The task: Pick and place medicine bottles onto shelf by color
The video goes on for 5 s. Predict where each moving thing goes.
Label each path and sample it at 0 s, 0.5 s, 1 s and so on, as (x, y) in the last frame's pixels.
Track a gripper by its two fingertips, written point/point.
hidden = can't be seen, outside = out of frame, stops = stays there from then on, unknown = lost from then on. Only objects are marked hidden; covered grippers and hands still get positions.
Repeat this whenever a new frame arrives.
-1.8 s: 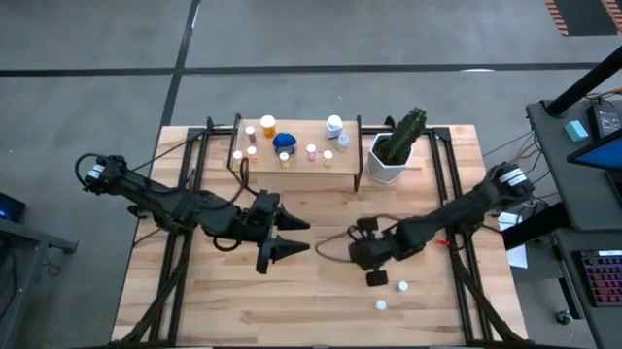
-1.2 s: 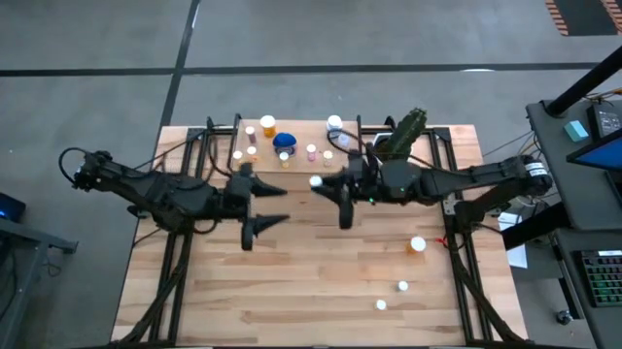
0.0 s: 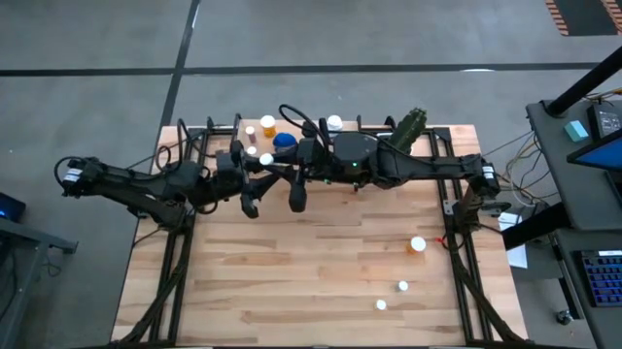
small blue medicine bottle: (267, 162) (273, 170) (278, 177) (281, 180) (282, 179) (282, 179) (284, 165) (290, 132) (293, 118) (297, 116) (301, 115)
robot's left gripper: (280, 160)/(283, 172) (281, 164)/(283, 170) (279, 181)/(281, 186) (288, 183)/(289, 189) (288, 183)/(290, 189) (289, 183)/(290, 189) (279, 172)/(284, 186) (256, 156)/(262, 170) (249, 149)/(256, 163) stops
robot's right gripper: (264, 163)/(265, 159) (265, 167)/(267, 157) (293, 172)/(297, 156) (283, 183)/(286, 168) (280, 184)/(282, 171) (281, 181)/(282, 174) (281, 178)/(282, 170) (289, 117)/(293, 111) (292, 117)/(295, 113) (300, 109)/(302, 104) (303, 118)/(304, 113)

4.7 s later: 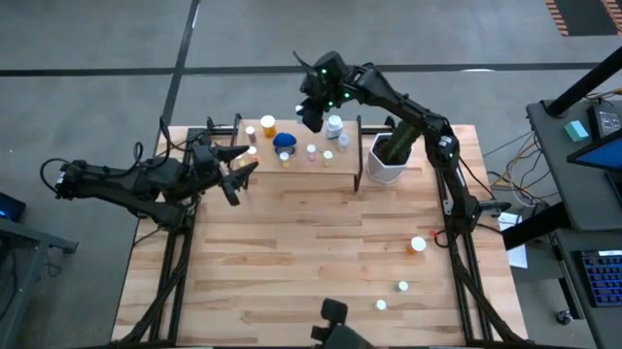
small blue medicine bottle: (299, 112) (303, 116) (304, 119) (304, 122) (300, 121) (301, 125) stops
robot's left gripper: (250, 147)/(258, 161) (252, 147)/(260, 161) (253, 148)/(261, 162) (253, 147)/(262, 162) (252, 146)/(261, 160) (252, 146)/(261, 160) (252, 146)/(261, 160) (254, 144)/(262, 158) (289, 173)/(292, 190) (302, 185)/(303, 201) (293, 172)/(293, 188)
robot's right gripper: (298, 112)/(299, 108) (304, 120)/(306, 115) (307, 113)/(310, 108) (304, 123)/(307, 118) (299, 119)/(303, 114) (297, 122)/(301, 118) (298, 126)/(304, 119) (298, 121)/(305, 111) (324, 176)/(325, 165) (395, 264)/(398, 253) (418, 249)/(429, 239)

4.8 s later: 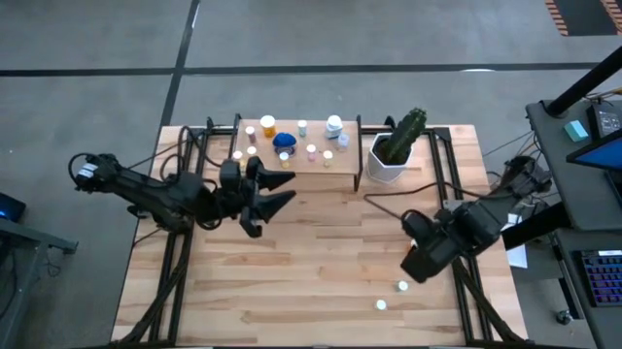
large orange medicine bottle: (415, 245) hidden hidden hidden (386, 237) (362, 183) (354, 167) (348, 158) stops
robot's left gripper: (295, 175)/(296, 192) (296, 176)/(295, 190) (296, 177)/(295, 191) (296, 177)/(295, 191) (297, 169)/(297, 183) (292, 159)/(293, 173) (285, 155)/(287, 169) (285, 155)/(286, 169) (285, 155)/(287, 169) (303, 185)/(304, 200) (331, 233)/(333, 252)
robot's right gripper: (412, 256)/(418, 247) (413, 250)/(429, 240) (410, 246)/(427, 239) (410, 246)/(421, 242) (384, 239)/(393, 231) (361, 189)/(366, 176) (344, 164)/(349, 153) (345, 163)/(350, 151) (341, 158)/(349, 143) (366, 225)/(367, 205) (402, 295)/(400, 276)

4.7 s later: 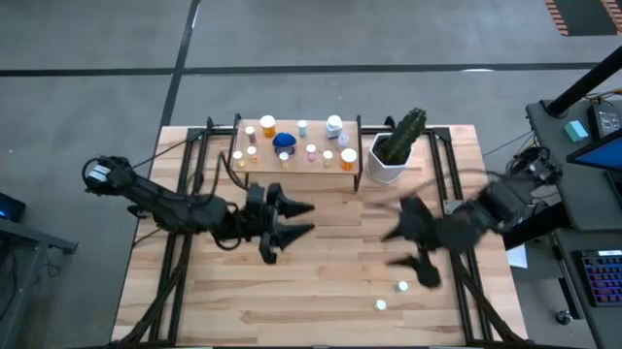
small green medicine bottle: (380, 304) (380, 304) (380, 304) (380, 304) (380, 304) (380, 304) (380, 304) (380, 304) (380, 304) (380, 304) (372, 283)
robot's left gripper: (314, 207)/(314, 223) (338, 258)/(338, 278) (358, 287)/(351, 305) (381, 289)/(376, 307) (382, 298)/(377, 315) (382, 299)/(378, 316) (381, 295)/(378, 311) (381, 298)/(379, 310) (383, 301)/(381, 312) (382, 304)/(381, 310) (378, 291)/(376, 297)
robot's right gripper: (383, 264)/(380, 243) (410, 301)/(410, 282) (396, 268)/(400, 251) (401, 256)/(407, 238) (420, 238)/(426, 216) stops

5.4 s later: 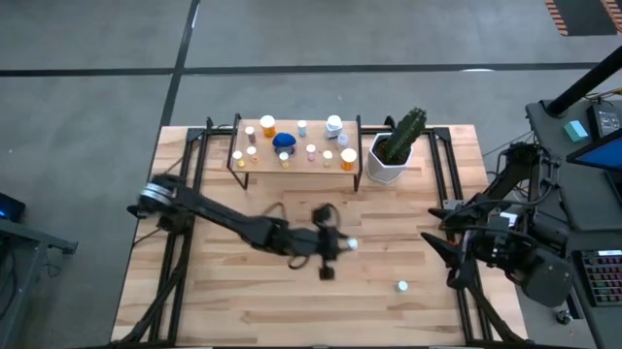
small green medicine bottle: (351, 244) (279, 176) (262, 155) (266, 156) (269, 157) stops
robot's left gripper: (354, 243)/(354, 249) (282, 174)/(286, 178) (261, 152)/(265, 154) (269, 153)/(274, 155) (267, 153)/(275, 156) (259, 145)/(268, 148) (255, 133)/(263, 137) (276, 163)/(281, 171) (278, 184)/(279, 192) (261, 171)/(261, 179) (252, 170)/(251, 179)
robot's right gripper: (421, 232)/(427, 211) (391, 210)/(399, 191) (386, 180)/(398, 163) (385, 179)/(397, 162) (385, 179)/(397, 162) (385, 180)/(396, 163) (382, 183)/(394, 165) (363, 208)/(373, 189) (364, 268)/(365, 250) (379, 286)/(389, 277) (395, 283)/(411, 277)

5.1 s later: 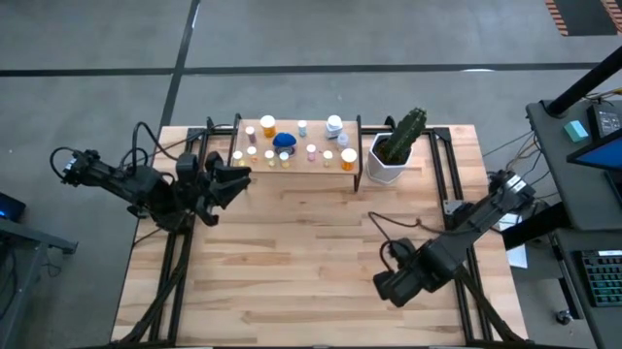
robot's left gripper: (251, 170)/(250, 179) (249, 170)/(248, 178) (251, 170)/(251, 178) (257, 172)/(258, 181) (258, 172)/(258, 181) (258, 173)/(258, 181) (259, 174)/(259, 182) (259, 174)/(259, 183) (264, 194)/(266, 204) (268, 214)/(269, 224) (276, 220)/(278, 231)
robot's right gripper: (395, 285)/(411, 279) (398, 288)/(413, 280) (398, 294)/(411, 287) (399, 295)/(404, 292) (368, 277)/(373, 273) (332, 243)/(335, 238) (331, 202)/(335, 198) (333, 177)/(338, 174) (308, 184)/(312, 180) (308, 218)/(310, 213) (289, 225)/(291, 220)

